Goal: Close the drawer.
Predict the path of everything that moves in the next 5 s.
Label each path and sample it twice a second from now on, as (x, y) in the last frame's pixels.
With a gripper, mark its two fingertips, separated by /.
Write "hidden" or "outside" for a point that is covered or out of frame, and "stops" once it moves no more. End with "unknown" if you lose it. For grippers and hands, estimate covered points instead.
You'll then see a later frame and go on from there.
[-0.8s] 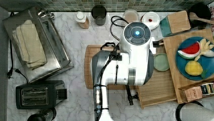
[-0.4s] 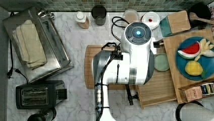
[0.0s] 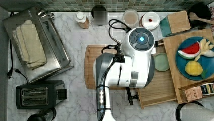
wooden drawer with black handle: (152, 75) (152, 75) (152, 75) (152, 75) (152, 75) (152, 75) (152, 75) (154, 74) (160, 73) (171, 70) (182, 68)
small green dish: (161, 62) (161, 62) (161, 62) (161, 62) (161, 62) (161, 62) (161, 62) (163, 62) (169, 60) hidden hidden
robot gripper: (136, 53)/(136, 63) (129, 64)/(130, 71) (119, 71)/(121, 76) (110, 78)/(112, 81) (103, 82)/(106, 84) (101, 83)/(104, 85) (112, 82)/(115, 84) (121, 81)/(124, 83) (130, 78)/(133, 79) (143, 74)/(146, 75) (159, 71)/(162, 70)

